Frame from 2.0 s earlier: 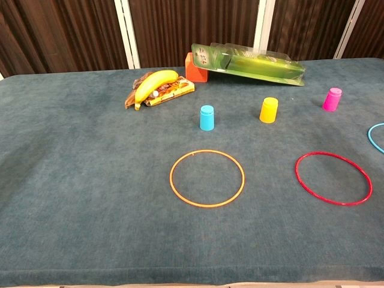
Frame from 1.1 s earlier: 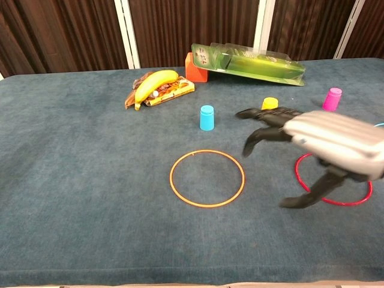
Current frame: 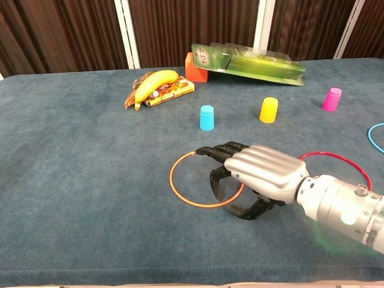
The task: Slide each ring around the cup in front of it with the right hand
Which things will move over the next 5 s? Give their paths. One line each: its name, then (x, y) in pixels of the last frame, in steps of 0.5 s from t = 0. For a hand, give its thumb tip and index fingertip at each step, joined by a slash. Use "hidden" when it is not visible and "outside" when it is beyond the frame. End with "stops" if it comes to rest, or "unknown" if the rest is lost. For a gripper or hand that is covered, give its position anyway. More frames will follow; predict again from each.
orange ring: (207, 179) (207, 179) (206, 179) (205, 178) (202, 159) (199, 114) (204, 118) (206, 133) stops
right robot hand: (226, 207)/(220, 200) (225, 206)/(224, 202) (227, 208)/(226, 204) (229, 203)/(228, 199) (227, 181)/(225, 177) (219, 135)/(217, 130) (220, 134)/(218, 130) (227, 142)/(209, 113) (326, 158)/(301, 132) (365, 203)/(346, 188) (361, 212)/(350, 204)

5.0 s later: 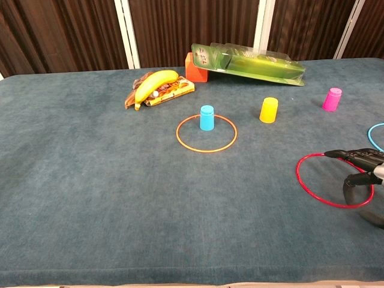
red ring: (335, 181) (332, 184) (339, 176) (335, 161) (313, 126) (285, 102) (268, 115) (270, 119) stops
right robot hand: (361, 212)/(350, 205) (360, 212)/(356, 208) (359, 212)/(356, 208) (349, 198)/(346, 194) (323, 161)/(320, 157) (293, 132)/(291, 128) (282, 131)/(269, 113) (289, 121)/(273, 85) outside outside outside

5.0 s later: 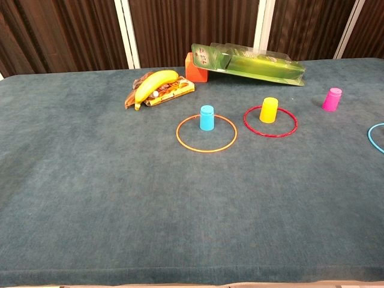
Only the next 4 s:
light blue ring: (383, 144) (383, 144) (383, 144) (383, 145) (383, 140) (383, 131) (371, 101) (339, 93) (322, 110)
right robot hand: outside outside outside outside outside outside outside (353, 108)/(348, 97) (346, 109)/(334, 89)

